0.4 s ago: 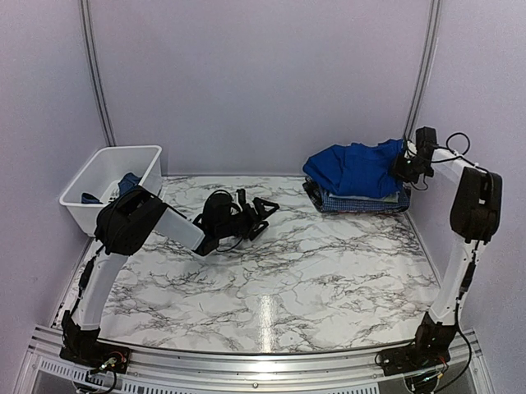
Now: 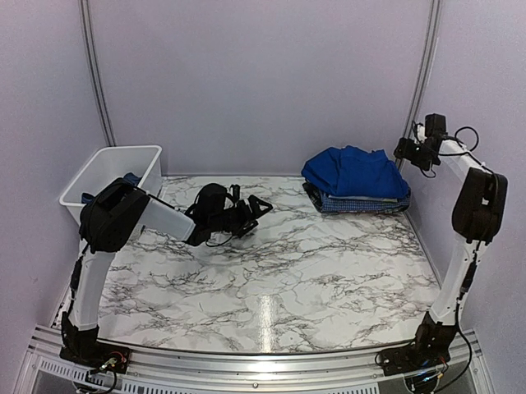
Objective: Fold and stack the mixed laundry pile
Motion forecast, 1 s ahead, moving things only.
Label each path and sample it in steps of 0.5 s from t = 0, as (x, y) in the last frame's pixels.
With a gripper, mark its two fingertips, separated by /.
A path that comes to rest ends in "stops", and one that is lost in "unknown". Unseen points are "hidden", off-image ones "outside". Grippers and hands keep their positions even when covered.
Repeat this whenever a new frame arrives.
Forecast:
robot's left gripper: (257, 223)/(271, 207) (229, 183)/(256, 177) (172, 190)/(201, 182)
robot's right gripper: (394, 153)/(413, 162) (386, 141)/(406, 150) (367, 182)/(386, 188)

